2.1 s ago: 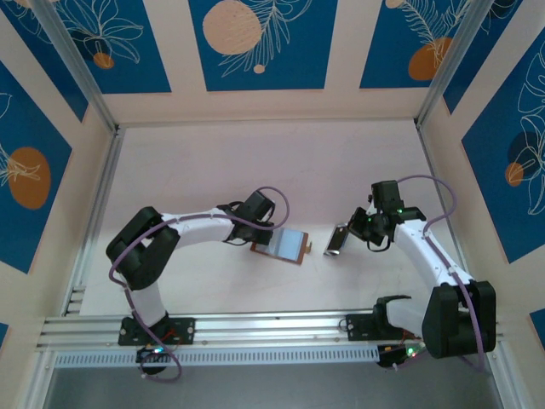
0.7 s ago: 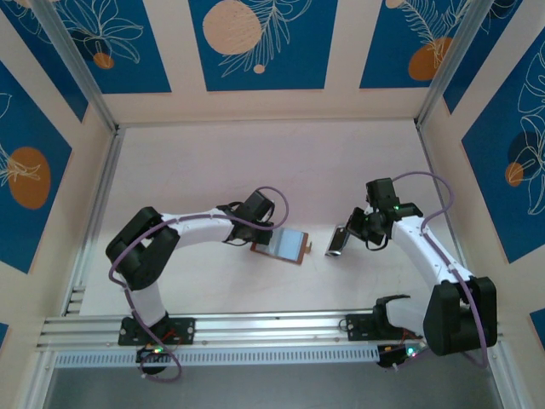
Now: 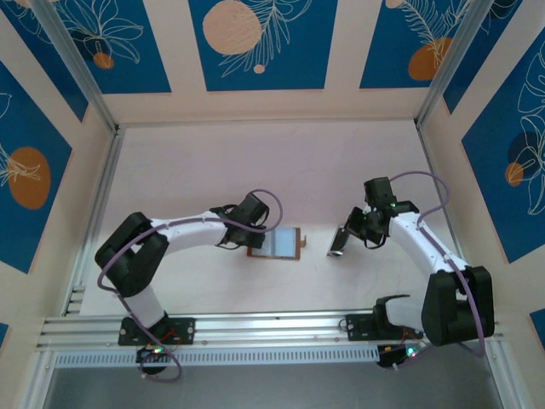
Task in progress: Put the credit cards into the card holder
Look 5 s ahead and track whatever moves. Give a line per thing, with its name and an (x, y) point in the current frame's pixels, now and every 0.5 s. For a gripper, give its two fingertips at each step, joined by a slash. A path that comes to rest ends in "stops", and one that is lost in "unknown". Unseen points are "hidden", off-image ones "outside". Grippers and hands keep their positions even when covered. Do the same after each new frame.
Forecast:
metal stand with stack of cards: (339, 241) (329, 236) (331, 237) (333, 238) (334, 239) stops
robot's left gripper: (256, 237)/(258, 238) (249, 232)/(251, 232) (275, 229)/(278, 230) (302, 230)/(304, 231) (322, 235)/(325, 236) (329, 238)/(331, 239) stops
robot's right gripper: (351, 230)/(351, 231) (334, 224)/(334, 224) (337, 228)/(337, 228) (345, 228)/(346, 228) (350, 225)/(352, 226) (348, 225)/(351, 227) (343, 228)/(346, 229) (350, 227)/(353, 229) (348, 230)/(348, 231) (352, 230)/(352, 230) (353, 230)/(353, 230)

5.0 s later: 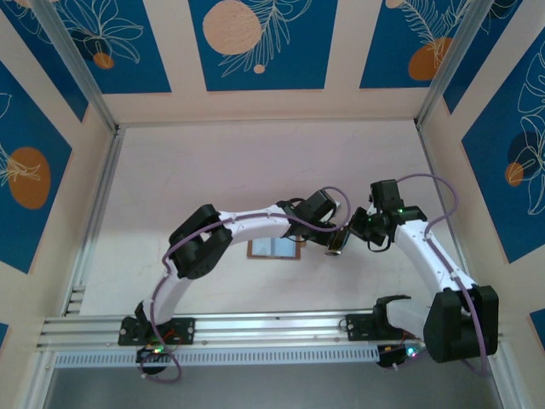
red credit card: hidden hidden hidden hidden (344, 237) (348, 237) (352, 238) (346, 230) (318, 229) (289, 228) (277, 229)
robot's left gripper: (330, 238)/(333, 239) (339, 233)/(342, 234) (336, 232)/(341, 234) (327, 235)/(336, 239) (321, 232)/(334, 237) (321, 230)/(332, 234) (309, 225)/(320, 228) (286, 217)/(297, 219) (259, 230)/(267, 231) (251, 234)/(259, 235) (249, 237)/(256, 237)
robot's right gripper: (353, 230)/(353, 230) (357, 232)/(357, 232) (354, 229)/(354, 229) (351, 229)/(351, 229) (350, 228)/(350, 229) (356, 231)/(356, 231) (363, 233)/(364, 233) (354, 222)/(354, 222) (298, 215)/(298, 215) (286, 222)/(286, 222) (285, 222)/(286, 222)

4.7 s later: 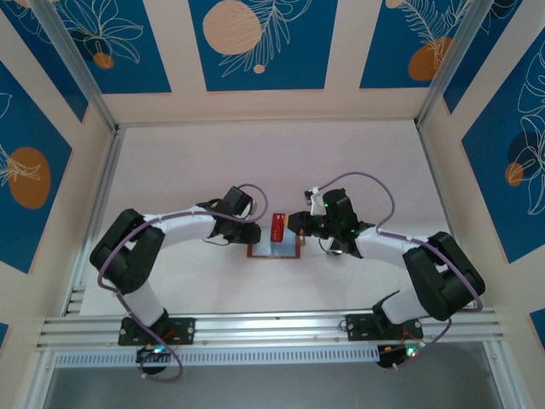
red credit card: (278, 228) (277, 229) (277, 231) (277, 234) (277, 241) (278, 243) (278, 241) (277, 241) (275, 240) (272, 240) (267, 239)
robot's right gripper: (285, 221)/(285, 221) (286, 222)/(286, 222) (286, 223)/(286, 223) (285, 228)/(285, 228) (287, 237)/(287, 237) (292, 240)/(292, 240) (286, 239)/(289, 239) (286, 237)/(290, 239) (281, 237)/(285, 238) (278, 236)/(279, 236) (271, 236)/(272, 237)

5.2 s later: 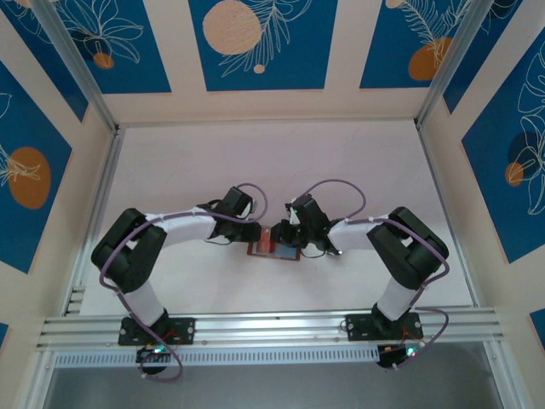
robot's right gripper: (270, 236)/(274, 237) (278, 235)/(278, 235) (276, 237)/(277, 237) (279, 238)/(279, 238) (276, 239)/(276, 239) (270, 238)/(270, 239) (280, 228)/(283, 228) (289, 232)/(293, 232) (293, 230)/(296, 230) (279, 232)/(280, 232) (272, 233)/(274, 234)

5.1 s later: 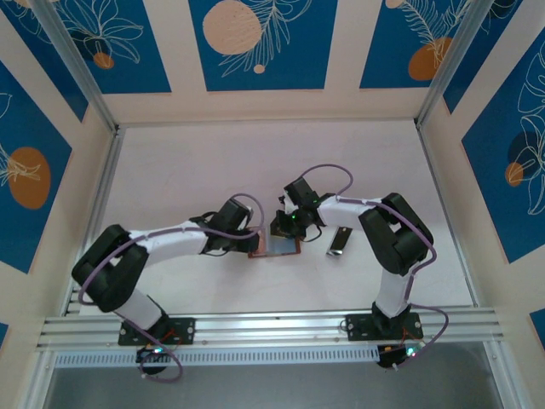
brown card holder with clear sleeves: (273, 240) (273, 239) (273, 238) (273, 237) (272, 236) (272, 236) (272, 236) (271, 234) (270, 231) (270, 229) (275, 229)
red credit card: (259, 241) hidden hidden hidden (260, 227) hidden hidden hidden (261, 220) (260, 220) (266, 221)
robot's left gripper: (244, 241)/(256, 243) (256, 245)/(272, 255) (258, 240)/(273, 252) (254, 236)/(266, 244) (257, 236)/(265, 240) (258, 233)/(268, 238) (239, 239)/(255, 249) (240, 231)/(256, 241) (232, 223)/(250, 231) (219, 220)/(238, 224) (222, 213)/(242, 217)
robot's right gripper: (272, 234)/(274, 234) (270, 234)/(272, 234) (269, 233)/(272, 234) (266, 232)/(274, 233) (270, 230)/(278, 233) (271, 229)/(280, 231) (271, 231)/(279, 234) (270, 229)/(279, 232) (274, 220)/(283, 222) (271, 240)/(275, 240) (277, 243)/(280, 243)

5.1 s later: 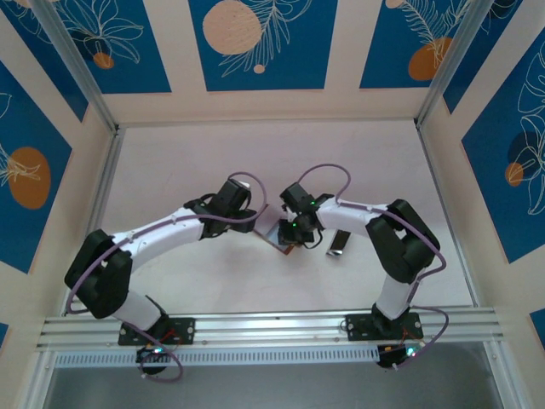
brown card holder with clear sleeves: (277, 229) (292, 228) (292, 230) (288, 233) (282, 238) (281, 239) (281, 239) (281, 239) (278, 240) (272, 242) (272, 242)
red credit card: (267, 221) (282, 220) (282, 223) (277, 228) (270, 235) (270, 236) (270, 236) (270, 236) (267, 238) (261, 241) (261, 241)
robot's left gripper: (230, 212)/(250, 218) (268, 210)/(283, 216) (271, 217)/(281, 222) (265, 225)/(274, 227) (257, 233)/(267, 234) (257, 233)/(267, 234) (257, 233)/(267, 234) (257, 233)/(267, 234) (256, 233)/(267, 235) (247, 237)/(259, 239) (251, 226)/(264, 230)
robot's right gripper: (283, 242)/(286, 242) (298, 242)/(302, 243) (299, 242)/(303, 243) (294, 237)/(298, 237) (299, 214)/(307, 215) (350, 232)/(355, 237) (351, 235)/(354, 238) (349, 234)/(352, 237) (346, 234)/(347, 235) stops

